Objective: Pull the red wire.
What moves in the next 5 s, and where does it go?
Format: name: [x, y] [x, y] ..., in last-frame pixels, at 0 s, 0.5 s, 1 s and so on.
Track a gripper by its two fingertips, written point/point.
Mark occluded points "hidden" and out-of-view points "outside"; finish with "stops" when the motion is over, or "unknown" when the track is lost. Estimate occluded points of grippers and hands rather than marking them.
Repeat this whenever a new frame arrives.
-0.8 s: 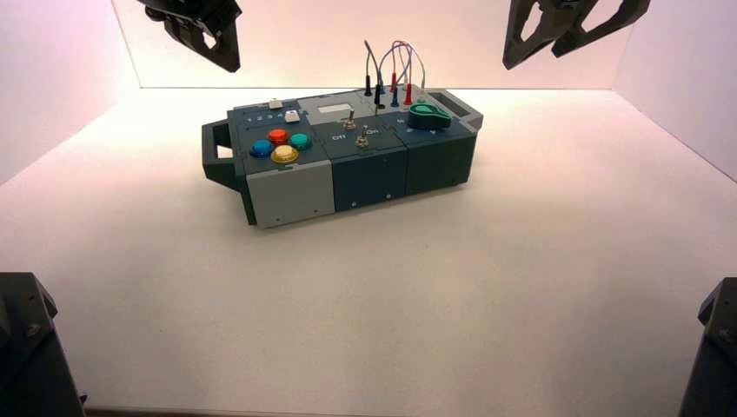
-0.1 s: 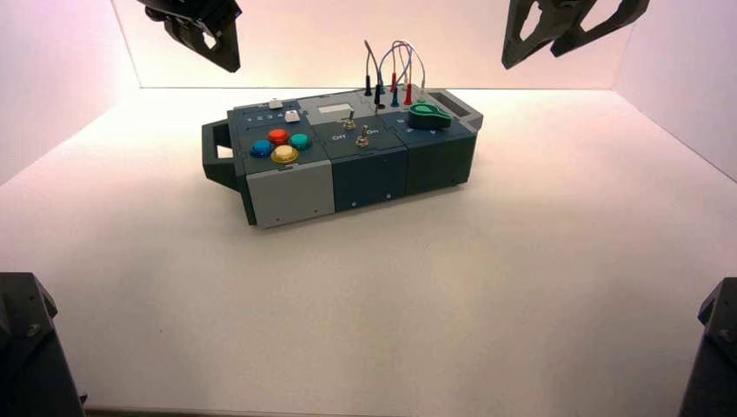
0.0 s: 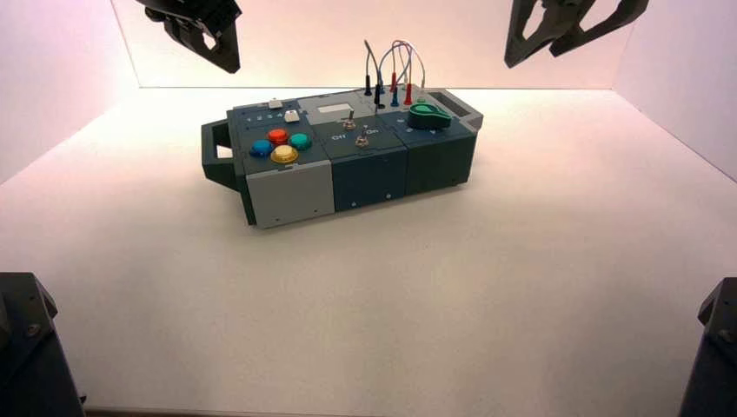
robot's left gripper: [229, 63]/[229, 63] [229, 59]/[229, 59] [236, 29]/[236, 29] [236, 29]/[236, 29] [237, 24]/[237, 24] [237, 24]/[237, 24] outside outside outside stops
robot's right gripper: [501, 59]/[575, 44] [481, 16]/[549, 7] [438, 33]/[497, 22] [407, 69]/[463, 62] [393, 82]/[445, 78] [399, 84]/[438, 80] [395, 79]/[433, 74] [394, 83]/[431, 78] [393, 87]/[429, 81] stops

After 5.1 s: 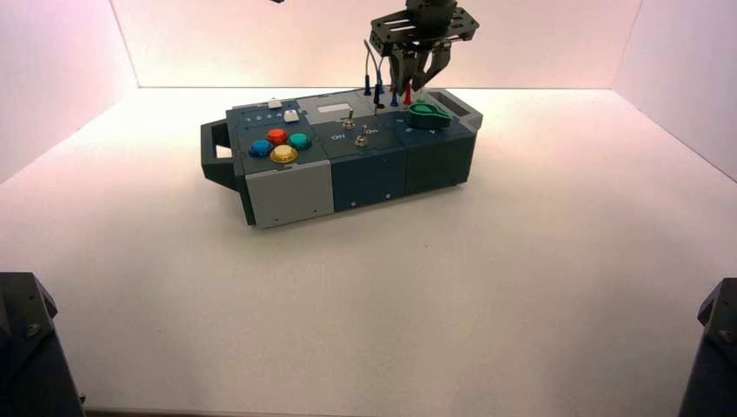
robot's left gripper: outside outside outside [265, 46]/[265, 46] [268, 100]/[268, 100] [263, 116]/[263, 116] [251, 124]/[251, 124] [253, 125]/[253, 125] [252, 124]/[252, 124] [255, 97]/[255, 97] [252, 62]/[252, 62]
robot's right gripper: [395, 90]/[429, 82] [406, 90]/[422, 86] [412, 89]/[413, 89] [413, 88]/[414, 88] [412, 90]/[413, 90] [410, 88]/[411, 88] [410, 89]/[411, 89] [411, 87]/[412, 87] [416, 62]/[417, 62] [414, 45]/[427, 43] [412, 41]/[460, 30]

